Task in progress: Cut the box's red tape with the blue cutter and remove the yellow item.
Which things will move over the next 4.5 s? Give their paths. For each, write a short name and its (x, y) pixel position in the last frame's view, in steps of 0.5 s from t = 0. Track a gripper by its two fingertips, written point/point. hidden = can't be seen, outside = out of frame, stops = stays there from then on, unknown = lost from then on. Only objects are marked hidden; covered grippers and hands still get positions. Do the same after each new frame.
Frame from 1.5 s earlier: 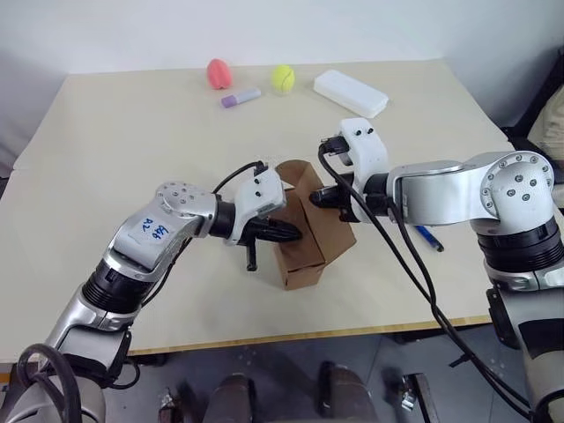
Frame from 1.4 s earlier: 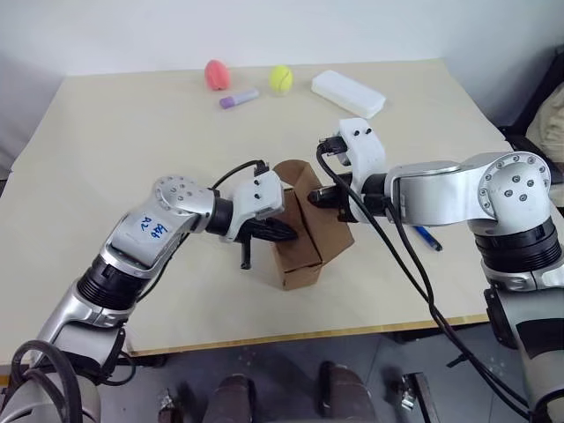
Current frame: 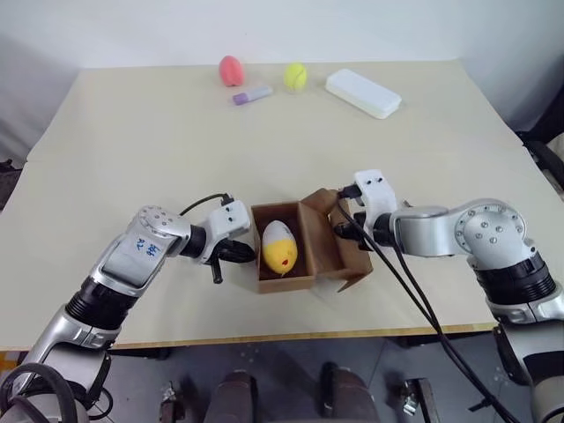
brown cardboard box: (307, 242) (315, 236) (321, 235) (322, 235) (324, 234) (327, 234) stops
yellow and white egg-shaped toy: (279, 248) (279, 248) (279, 248) (279, 248) (282, 246) (286, 244) (296, 203) (228, 171) (160, 217) (155, 219)
left gripper: (256, 256)/(250, 249) (239, 253)/(230, 231) (235, 225)/(221, 195) (270, 226)/(263, 189) (289, 262)/(290, 226) (293, 246)/(293, 226) (302, 201)/(296, 183) (234, 167)/(223, 154) (167, 213)/(149, 199) (163, 218)/(135, 196)
right gripper: (334, 231)/(337, 226) (349, 218)/(354, 215) (367, 193)/(380, 178) (399, 250)/(413, 209) (441, 289)/(451, 244) (441, 285)/(457, 235) (456, 269)/(470, 219) (454, 240)/(467, 197) (444, 225)/(451, 184) (439, 219)/(444, 179)

